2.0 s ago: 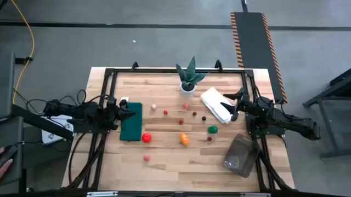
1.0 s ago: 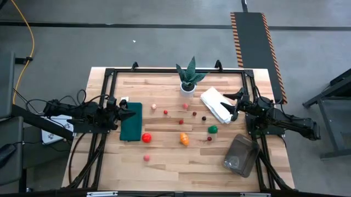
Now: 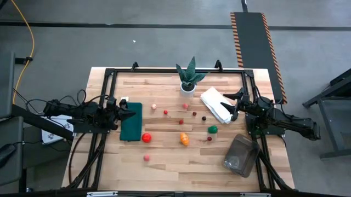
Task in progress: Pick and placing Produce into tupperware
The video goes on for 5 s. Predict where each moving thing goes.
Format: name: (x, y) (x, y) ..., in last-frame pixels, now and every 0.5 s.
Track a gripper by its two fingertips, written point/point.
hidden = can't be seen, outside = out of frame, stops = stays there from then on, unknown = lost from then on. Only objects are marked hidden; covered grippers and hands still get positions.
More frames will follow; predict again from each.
robot's left gripper: (136, 113)/(136, 113) (135, 112)/(135, 112) (131, 108)/(131, 108) (130, 106)/(130, 106) (130, 106)/(130, 106) (129, 105)/(129, 105) (128, 104)/(128, 104) (128, 104)/(128, 104) (130, 106)/(130, 106) (130, 107)/(130, 107) (132, 109)/(132, 109)
robot's right gripper: (220, 102)/(222, 95) (221, 101)/(222, 96) (222, 97)/(222, 98) (224, 92)/(223, 94) (224, 93)/(223, 95) (225, 92)/(223, 94) (222, 96)/(222, 97) (212, 102)/(215, 100) (209, 117)/(211, 112) (208, 126)/(209, 119) (209, 126)/(209, 118)

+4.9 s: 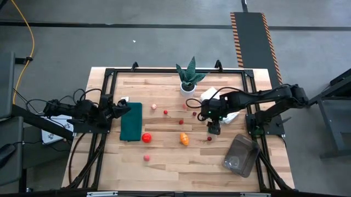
robot's right gripper: (208, 126)/(208, 118) (211, 127)/(211, 119) (211, 127)/(211, 119) (211, 128)/(211, 120) (210, 129)/(210, 121) (212, 129)/(211, 121) (218, 129)/(219, 121) (214, 131)/(214, 123) (213, 133)/(213, 126) stops

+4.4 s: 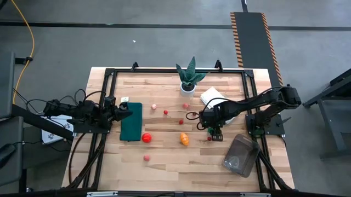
robot's right gripper: (212, 134)/(212, 126) (213, 134)/(212, 126) (212, 134)/(212, 124) (212, 135)/(211, 126) (217, 135)/(217, 126) (213, 135)/(213, 126) (212, 135)/(212, 126) (211, 135)/(211, 126) (211, 135)/(211, 126) (211, 134)/(211, 126) (205, 131)/(205, 123)

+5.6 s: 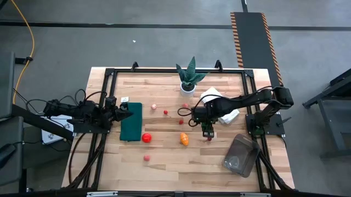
green toy bell pepper: (206, 125) (203, 120) (203, 117) (206, 116) hidden hidden hidden hidden hidden hidden hidden
robot's left gripper: (134, 114)/(134, 114) (134, 114)/(134, 114) (133, 115)/(133, 115) (133, 116)/(133, 116) (133, 116)/(133, 116) (133, 117)/(133, 117) (133, 117)/(133, 117) (132, 120)/(132, 120) (130, 124)/(130, 124) stops
robot's right gripper: (205, 129)/(205, 121) (201, 126)/(201, 117) (201, 123)/(202, 114) (205, 121)/(206, 112) (209, 117)/(212, 108) (213, 118)/(218, 110) (215, 123)/(222, 116) (216, 128)/(224, 122) (217, 130)/(226, 127) (224, 140)/(234, 137) (230, 147)/(240, 144)

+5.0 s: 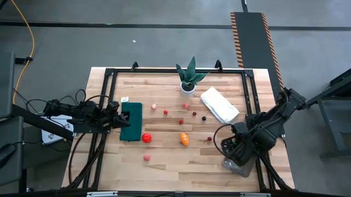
robot's right gripper: (230, 147)/(240, 144) (236, 151)/(246, 148) (239, 155)/(248, 151) (235, 159)/(244, 155) stops

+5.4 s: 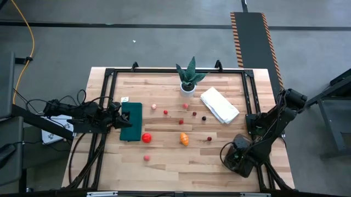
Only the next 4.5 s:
robot's right gripper: (233, 160)/(243, 157) (233, 158)/(243, 155) (237, 157)/(243, 155) (240, 156)/(243, 155) (235, 142)/(238, 141) (232, 124)/(233, 124) (229, 110)/(229, 109) (217, 113)/(219, 113) (209, 121)/(212, 120) (207, 122)/(210, 121)

